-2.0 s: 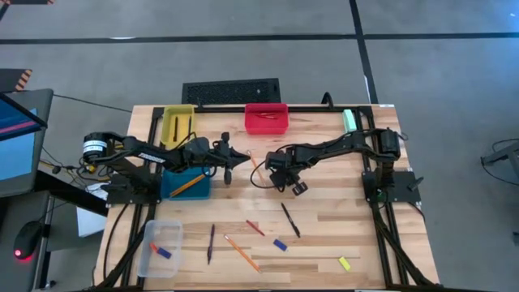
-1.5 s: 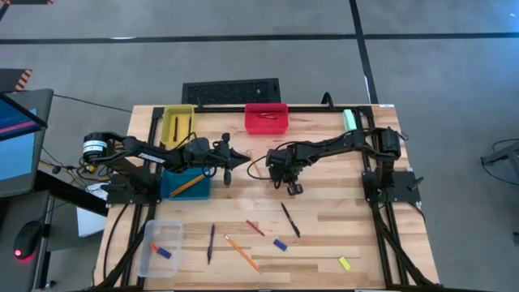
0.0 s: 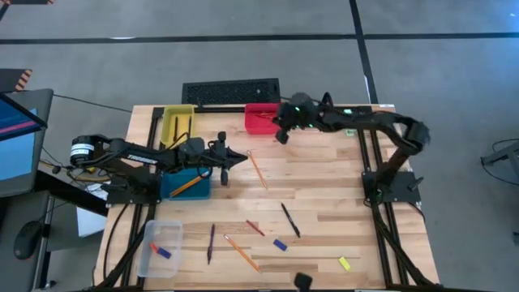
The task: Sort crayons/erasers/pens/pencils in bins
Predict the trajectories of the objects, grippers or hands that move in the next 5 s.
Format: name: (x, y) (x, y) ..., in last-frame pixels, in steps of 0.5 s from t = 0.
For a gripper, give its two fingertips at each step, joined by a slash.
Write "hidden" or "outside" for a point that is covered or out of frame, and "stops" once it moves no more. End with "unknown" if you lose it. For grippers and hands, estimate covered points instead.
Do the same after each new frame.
robot's left gripper: (248, 158)/(248, 158) (248, 158)/(248, 158) (248, 158)/(248, 158) (248, 159)/(248, 159) (247, 162)/(247, 162) (245, 182)/(245, 182) (245, 190)/(245, 191) (259, 176)/(261, 181) (260, 178)/(261, 181) (254, 185)/(254, 185) (243, 177)/(243, 177)
robot's right gripper: (271, 122)/(272, 120) (272, 118)/(272, 117) (272, 119)/(272, 117) (275, 120)/(276, 116) (282, 120)/(282, 119) (286, 146)/(286, 146) (284, 157)/(284, 157) (284, 158)/(284, 158) (288, 168)/(288, 168) (287, 169)/(287, 168) (277, 166)/(277, 166)

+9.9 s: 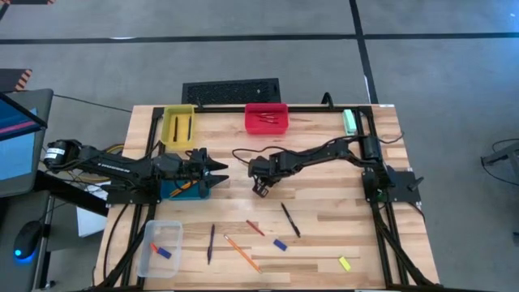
orange pencil: (259, 171) (263, 171) (259, 166) (236, 177) (213, 192) stops
robot's left gripper: (229, 167)/(229, 176) (229, 167)/(229, 176) (229, 165)/(229, 175) (228, 161)/(229, 169) (231, 167)/(231, 174) (230, 175)/(231, 176) (220, 161)/(220, 161) (216, 158)/(216, 158) (215, 160)/(215, 160) (212, 164)/(212, 164) (212, 165)/(212, 165)
robot's right gripper: (265, 182)/(267, 180) (265, 180)/(265, 180) (266, 171)/(266, 170) (257, 175)/(257, 174) (259, 181)/(259, 181) (274, 176)/(274, 176) (278, 171)/(278, 171) (280, 156)/(280, 156) (281, 152)/(281, 152) stops

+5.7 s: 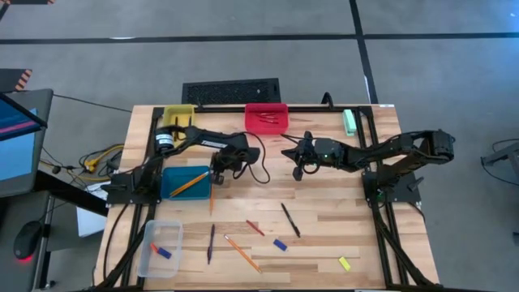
orange pencil: (212, 195) (212, 195) (212, 195) (212, 195) (215, 195) (217, 195) (217, 195) (217, 195) (221, 194) (225, 193) (227, 185)
teal bin: (186, 183) (186, 183) (186, 183) (185, 184) (185, 184) (185, 184) (185, 184) (185, 184) (185, 174) (185, 164) (185, 160)
orange pencil: (189, 184) (189, 184) (189, 184) (188, 185) (188, 185) (188, 185) (188, 185) (188, 185) (188, 175) (188, 165) (188, 161)
robot's left gripper: (211, 167)/(211, 167) (221, 168)/(221, 168) (213, 165)/(213, 165) (211, 171)/(211, 171) (232, 175)/(232, 175) (235, 175)/(235, 175) (231, 178)/(234, 185) (226, 179)/(229, 186) (228, 182)/(229, 184) (239, 183)/(239, 184) (247, 181)/(247, 181)

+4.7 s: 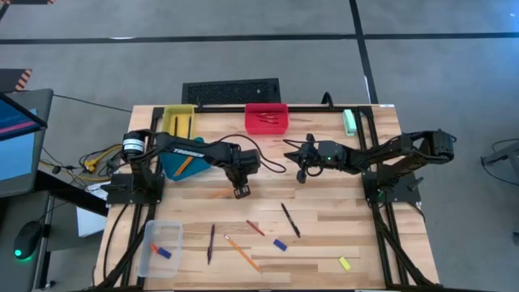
orange pencil: (227, 192) (227, 181) (198, 162) (189, 160) (187, 161) (187, 161) (187, 163) (190, 165) (192, 167) (196, 170) (196, 173)
teal bin: (185, 160) (185, 160) (185, 160) (185, 160) (185, 160) (185, 161) (186, 161) (188, 163) (189, 164) (191, 169) (190, 172)
orange pencil: (188, 161) (188, 161) (188, 161) (188, 161) (188, 161) (188, 161) (188, 163) (190, 165) (192, 167) (196, 170) (196, 173)
robot's left gripper: (244, 183)/(244, 183) (245, 171)/(245, 172) (215, 147)/(215, 147) (202, 144)/(203, 144) (199, 150)/(200, 151) (195, 149)/(197, 151) (202, 158)/(203, 160) (205, 168)/(205, 168) (198, 171)/(198, 171) (197, 180)/(197, 180) (174, 178)/(174, 178)

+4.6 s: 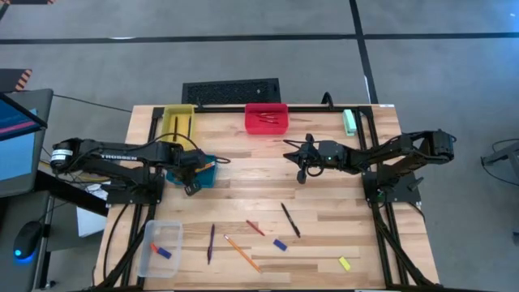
black pen: (290, 220) (290, 220) (290, 220) (290, 220) (290, 220) hidden hidden hidden hidden (272, 200) (253, 169)
robot's left gripper: (195, 177)/(195, 177) (174, 181)/(174, 181) (174, 183)/(174, 183) (224, 179)/(224, 179) (236, 162)/(236, 162) (235, 160)/(235, 160) (234, 163)/(234, 163) (234, 172)/(234, 172) (234, 174)/(234, 174) (230, 162)/(231, 165) (228, 149)/(228, 152)
robot's right gripper: (283, 155)/(283, 155) (283, 155)/(283, 155) (283, 155)/(283, 155) (280, 154)/(280, 154) (285, 179)/(285, 179) (303, 201)/(305, 199) (293, 227)/(302, 219) (286, 222)/(293, 217) (286, 220)/(286, 219) (270, 195)/(271, 195) (250, 169)/(251, 167)

